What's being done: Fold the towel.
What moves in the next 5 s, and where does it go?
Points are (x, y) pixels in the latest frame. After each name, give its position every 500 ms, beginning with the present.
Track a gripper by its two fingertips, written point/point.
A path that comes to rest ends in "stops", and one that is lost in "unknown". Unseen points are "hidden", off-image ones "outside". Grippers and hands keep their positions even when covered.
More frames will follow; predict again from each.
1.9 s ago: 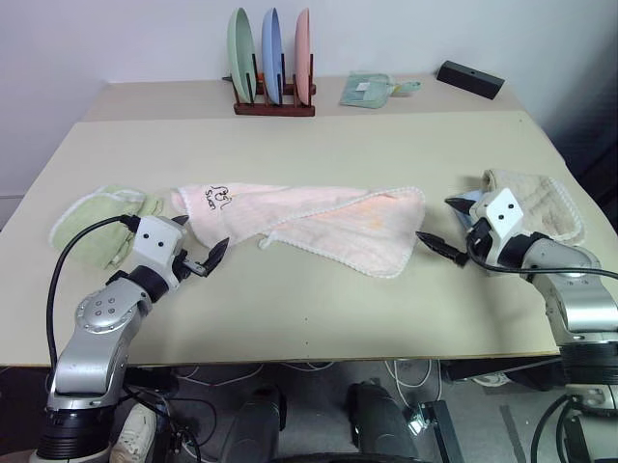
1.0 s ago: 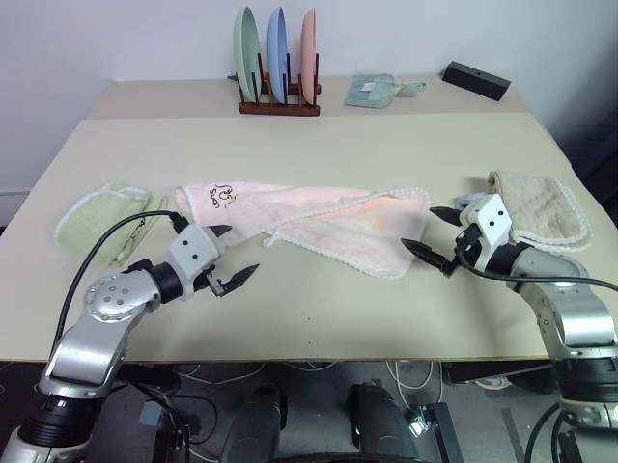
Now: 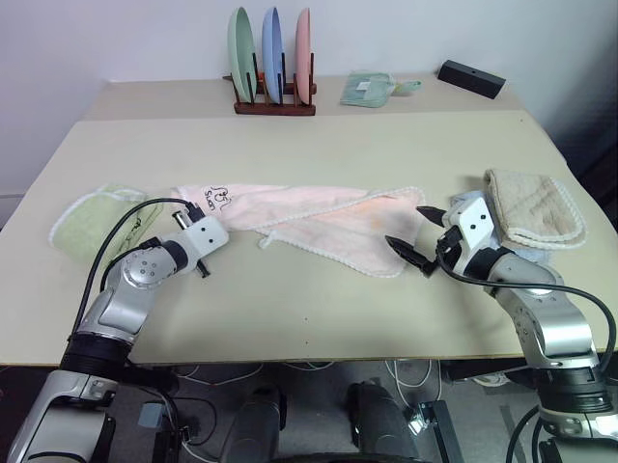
pink towel: (314, 222) (307, 222) (300, 223) (295, 223) (309, 206) (293, 124) (295, 179) (308, 236) stops
left gripper: (222, 232)/(225, 234) (216, 240)/(219, 242) (210, 248)/(212, 250) (209, 256)/(212, 258) (197, 197)/(200, 199) (165, 117)/(167, 121) (173, 185)/(175, 188) (184, 236)/(185, 239) (195, 228)/(196, 230) (194, 219)/(203, 228) (183, 201)/(209, 219)
right gripper: (415, 207)/(384, 235) (405, 203)/(388, 218) (394, 198)/(391, 201) (398, 187)/(395, 190) (414, 147)/(412, 150) (434, 89)/(432, 93) (433, 179)/(432, 183) (440, 224)/(438, 229) (423, 210)/(421, 215) (420, 204)/(415, 216) (445, 195)/(422, 230)

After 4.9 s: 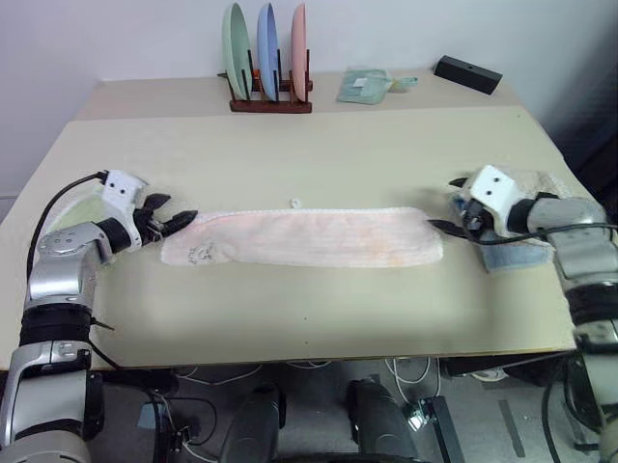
pink towel: (309, 237) (311, 237) (315, 238) (319, 239) (349, 236) (324, 240) (314, 242) stops
left gripper: (172, 196)/(198, 211) (230, 220)/(252, 248) (258, 234)/(279, 265) (287, 247)/(306, 283) (294, 247)/(311, 283) (290, 246)/(309, 281) (282, 243)/(304, 273) (274, 245)/(298, 272) (256, 250)/(279, 271) (247, 249)/(261, 262) (238, 248)/(243, 253)
right gripper: (448, 182)/(427, 221) (434, 247)/(405, 267) (438, 245)/(421, 258) (442, 243)/(437, 249) (450, 212)/(449, 216) (379, 242)/(377, 246) (369, 228)/(362, 236) (363, 227)/(358, 233) (350, 233)/(345, 242) (351, 221)/(337, 243) (352, 208)/(330, 245)

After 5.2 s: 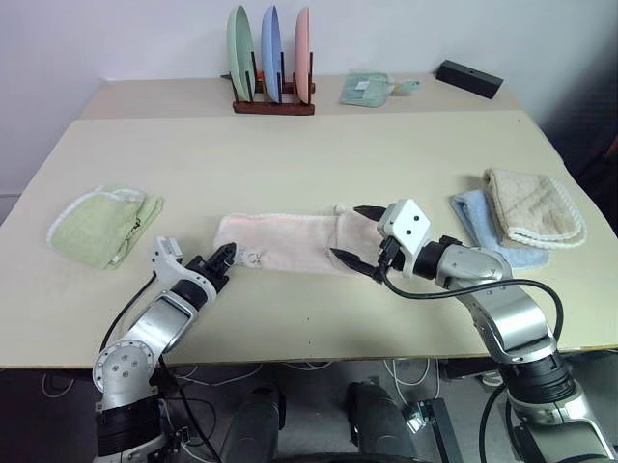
pink towel: (313, 241) (256, 226) (285, 235) (290, 237) (290, 238) (289, 239) (287, 240) (286, 240) (286, 240) (289, 240) (298, 240)
left gripper: (234, 243)/(237, 246) (218, 212)/(220, 215) (308, 243)/(315, 249) (312, 244)/(324, 256) (298, 242)/(305, 250) (284, 240)/(285, 243) (279, 237)/(280, 240) (270, 232)/(274, 235) (238, 219)/(257, 222) (223, 219)/(248, 220) (274, 237)/(279, 239)
right gripper: (352, 208)/(329, 248) (357, 212)/(334, 251) (361, 213)/(336, 250) (352, 218)/(330, 248) (324, 222)/(311, 238) (295, 226)/(293, 229) (302, 226)/(300, 229) (311, 223)/(307, 229) (332, 212)/(315, 239) (346, 207)/(323, 247) (347, 212)/(325, 253)

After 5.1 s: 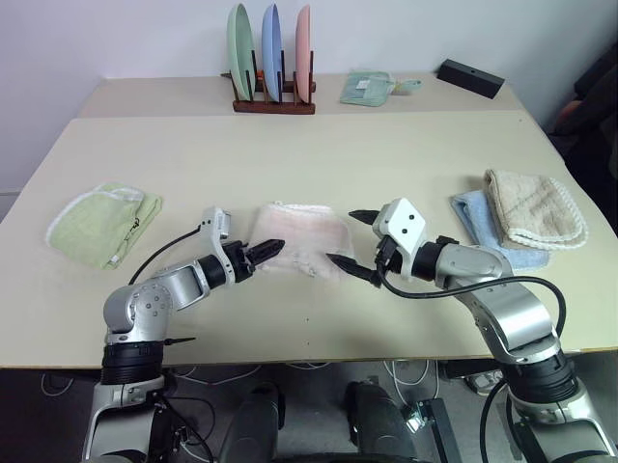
pink towel: (300, 240) (288, 218) (105, 158) (42, 217) (37, 199) (49, 193) (59, 191) (62, 204) (65, 209) stops
left gripper: (284, 240)/(285, 243) (266, 218)/(267, 221) (94, 163)/(97, 167) (38, 226)/(41, 229) (17, 197)/(20, 201) (31, 194)/(34, 198) (41, 194)/(45, 199) (35, 208)/(42, 219) (71, 189)/(96, 205) (182, 188)/(225, 203) (206, 198)/(244, 216)
right gripper: (348, 213)/(325, 254) (349, 215)/(326, 256) (347, 216)/(324, 256) (346, 218)/(324, 259) (346, 219)/(324, 260) (345, 221)/(323, 263) (345, 224)/(323, 265) (348, 222)/(327, 264) (375, 210)/(349, 247) (405, 205)/(373, 233) (414, 211)/(380, 235)

